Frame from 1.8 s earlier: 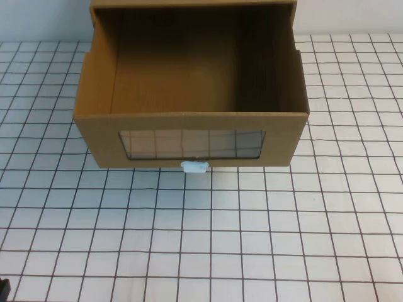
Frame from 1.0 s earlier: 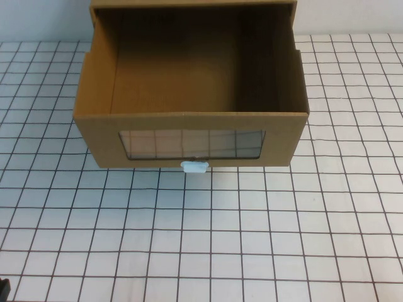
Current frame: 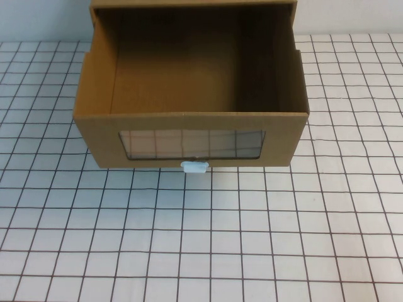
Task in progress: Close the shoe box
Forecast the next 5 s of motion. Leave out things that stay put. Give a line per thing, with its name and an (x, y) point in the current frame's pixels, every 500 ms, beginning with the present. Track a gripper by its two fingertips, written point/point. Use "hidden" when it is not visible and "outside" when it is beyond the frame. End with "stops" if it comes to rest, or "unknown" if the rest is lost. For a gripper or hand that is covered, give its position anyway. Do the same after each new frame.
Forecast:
left gripper: outside outside outside outside outside outside outside outside (36, 40)/(38, 47) (97, 8)/(98, 13) outside
right gripper: outside outside outside outside outside outside outside outside outside (304, 93)/(305, 106) (190, 205)/(188, 216)

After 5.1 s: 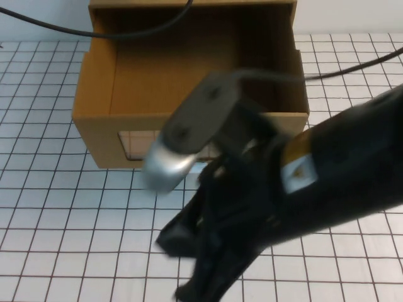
brown cardboard shoe box drawer: (191, 92) (192, 92) (193, 92) (196, 84) (194, 70) (195, 58) (195, 55) (195, 54) (194, 51) (193, 48) (193, 45)
right gripper: (162, 233)/(158, 244) (139, 200)/(136, 210) (127, 173)/(123, 182) (157, 126)/(154, 134) (153, 91)/(150, 99) (154, 70)/(150, 77) (157, 49)/(154, 56) (161, 43)/(158, 50) (190, 30)/(189, 37) (226, 15)/(226, 22) (261, 0)/(263, 8)

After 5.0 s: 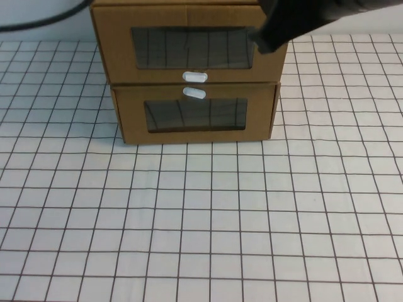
left gripper: outside (9, 98)/(11, 110) (1, 178)/(4, 183) outside outside outside outside outside outside (1, 277)/(7, 277) (1, 277)/(7, 277)
right gripper: (261, 0)/(263, 8) (356, 36)/(355, 46) outside outside outside outside outside outside outside outside outside

